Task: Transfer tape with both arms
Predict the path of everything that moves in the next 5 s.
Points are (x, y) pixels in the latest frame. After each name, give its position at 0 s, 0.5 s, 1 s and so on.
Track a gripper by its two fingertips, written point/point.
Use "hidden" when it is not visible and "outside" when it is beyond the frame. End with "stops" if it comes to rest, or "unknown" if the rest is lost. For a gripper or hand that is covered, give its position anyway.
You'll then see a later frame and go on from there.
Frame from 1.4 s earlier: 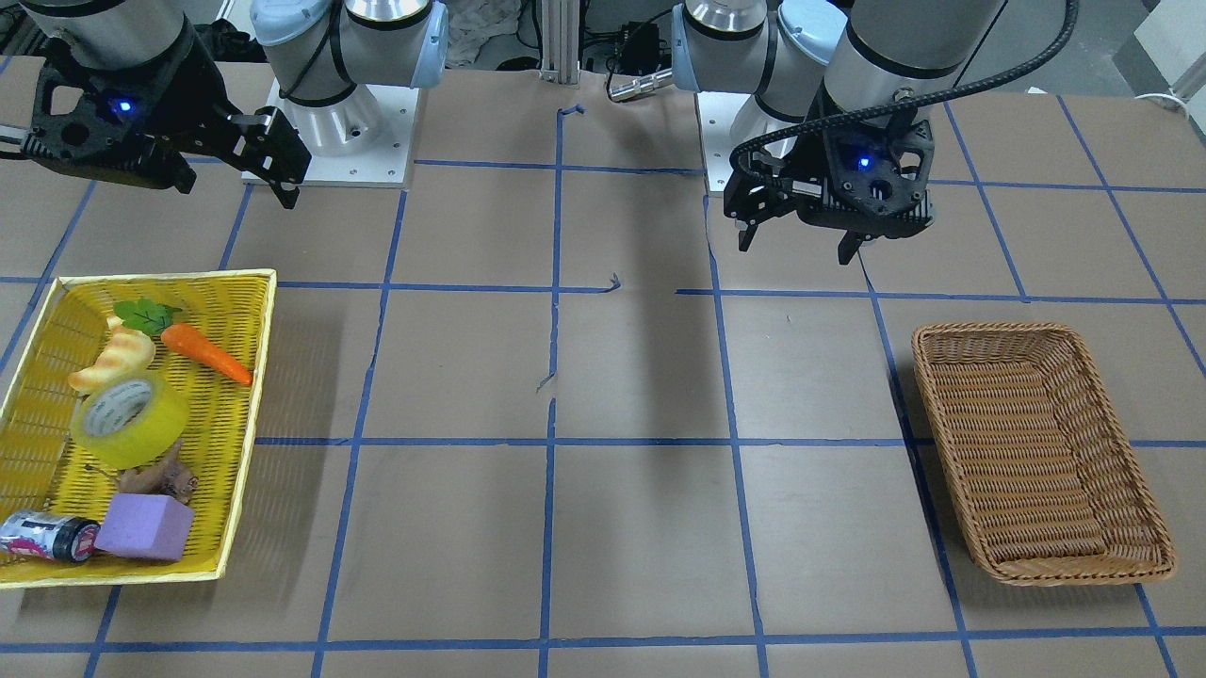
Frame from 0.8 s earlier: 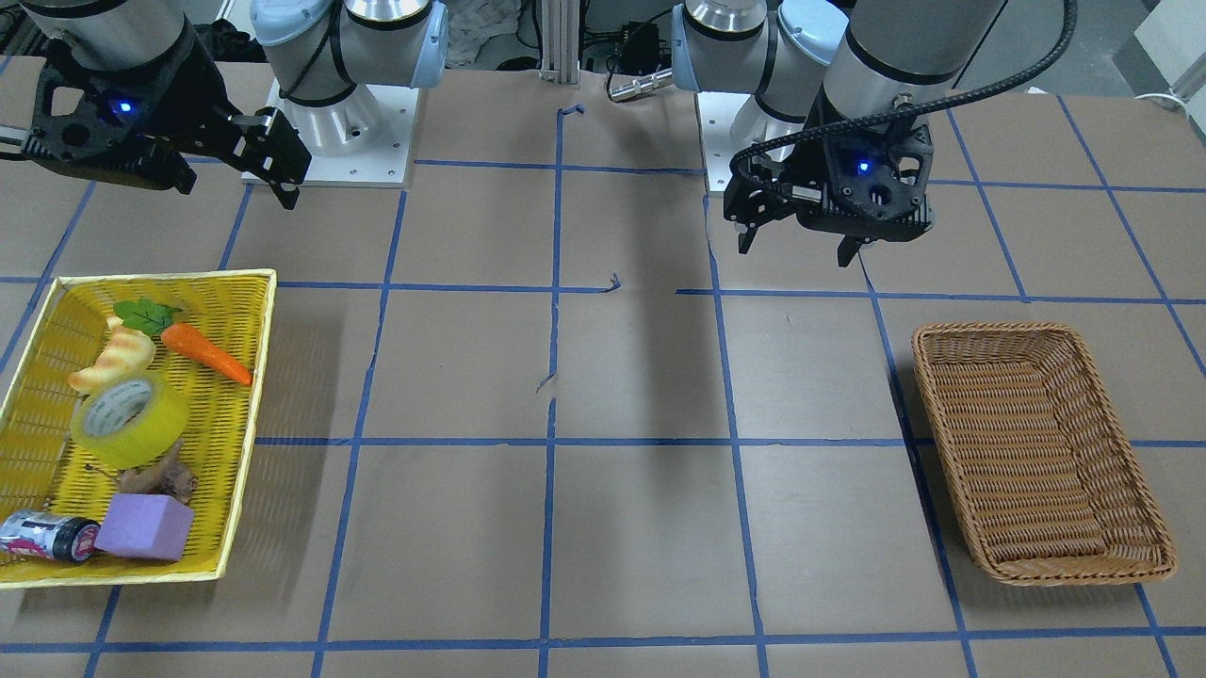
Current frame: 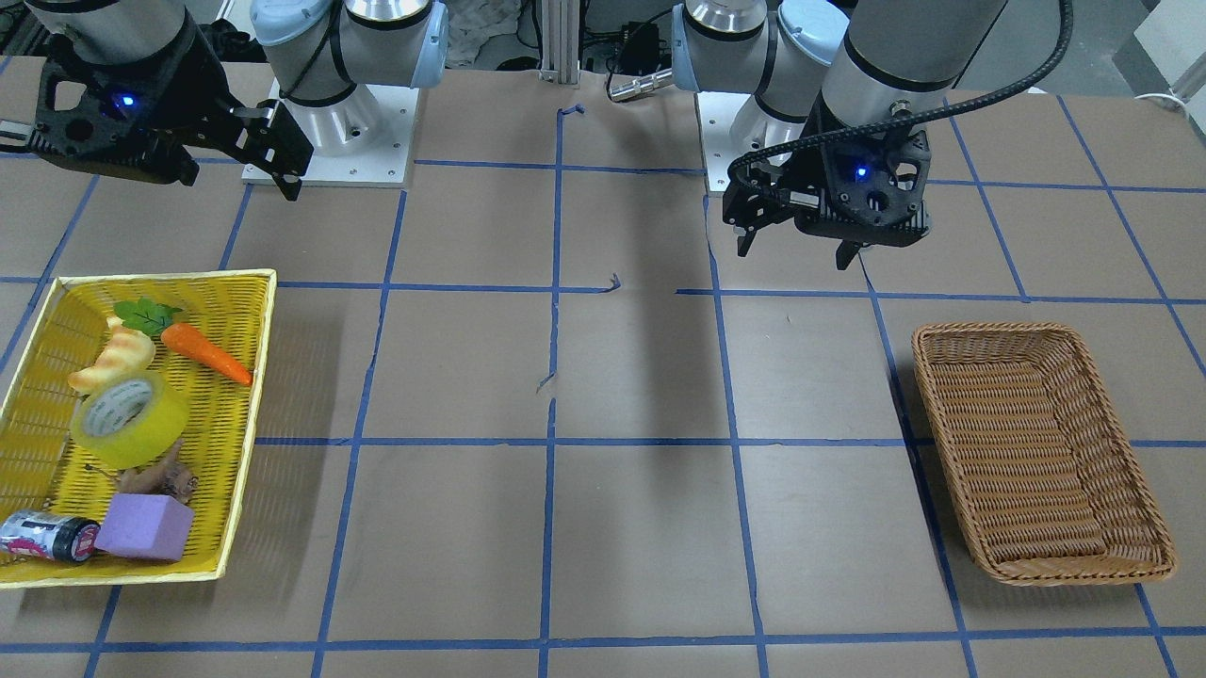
yellow tape roll: (130, 418) (130, 418) (130, 418) (130, 418) (130, 418) (130, 418) (130, 418) (130, 418) (128, 416) (145, 412) (196, 404)
robot's left gripper: (835, 263)/(745, 251) (835, 263)/(745, 251) (835, 263)/(745, 251) (835, 263)/(745, 252) (832, 267)/(743, 255) (830, 270)/(742, 258) (828, 279)/(740, 267) (826, 287)/(739, 276) stops
robot's right gripper: (292, 193)/(198, 179) (291, 193)/(197, 179) (291, 194)/(196, 180) (287, 225)/(195, 211) (195, 291)/(109, 269) (155, 381)/(81, 356) (155, 416)/(91, 388) (173, 437)/(116, 408) (179, 440)/(142, 419) (160, 434)/(147, 427) (163, 420)/(149, 413)

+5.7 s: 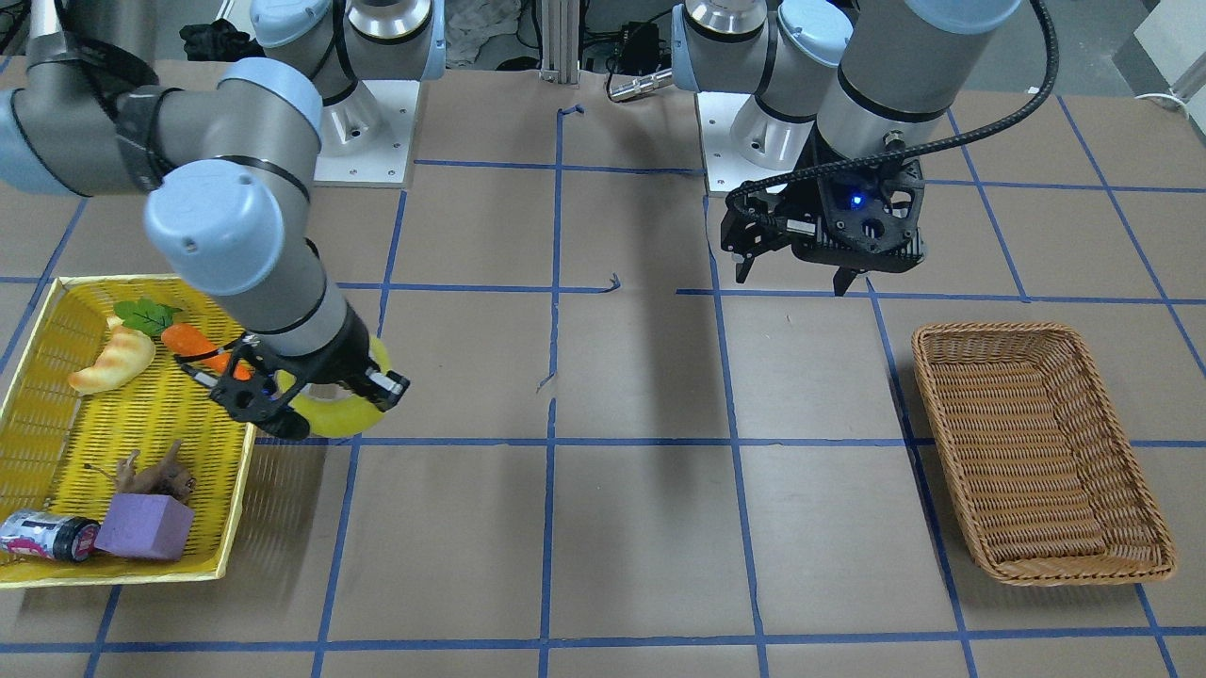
yellow tape roll: (337, 386) (469, 374) (544, 365) (583, 358) (593, 357) stops
robot's left gripper: (832, 288)/(743, 277) (831, 289)/(743, 278) (832, 291)/(743, 280) (832, 292)/(743, 281) (831, 292)/(743, 281) (832, 290)/(744, 279) (823, 286)/(735, 275) (761, 303)/(682, 290) (714, 336)/(647, 323) (692, 354)/(629, 341) (674, 372)/(614, 362)
robot's right gripper: (386, 402)/(371, 394) (519, 381)/(505, 373) (595, 376)/(582, 369) (625, 368)/(612, 361) (637, 363)/(623, 355) (647, 380)/(593, 351) (547, 399)/(485, 370) (377, 390)/(304, 368) (300, 334)/(216, 315) (288, 287)/(197, 271) (309, 276)/(218, 270)

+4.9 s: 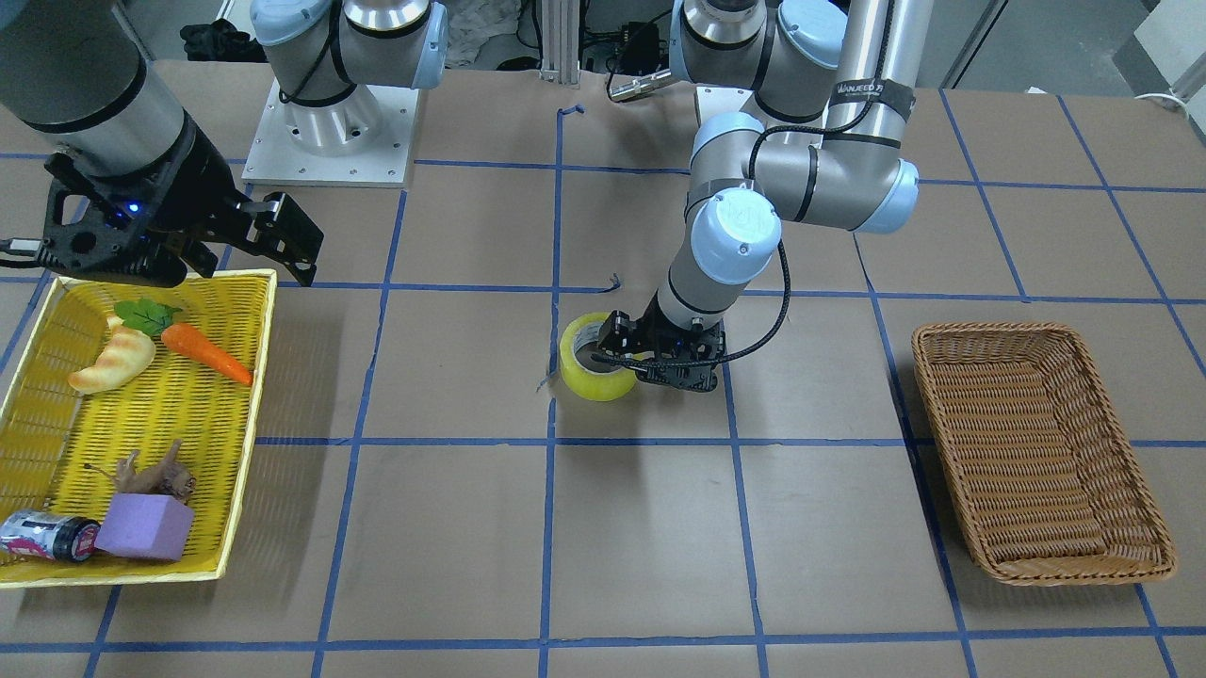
yellow tape roll: (599, 356) (606, 363) (686, 364) (775, 365) (882, 359) (1015, 343) (1010, 389) (1005, 424) stops
robot's left gripper: (676, 370)/(615, 358) (656, 374)/(625, 368) (663, 375)/(649, 373) (783, 384)/(766, 382) (945, 372)/(927, 368) (1052, 362)/(1035, 356) (1070, 416)/(1053, 411) (1042, 444)/(1025, 439) (1131, 455)/(1063, 440) (1109, 421)/(1021, 408) (969, 365)/(886, 358)

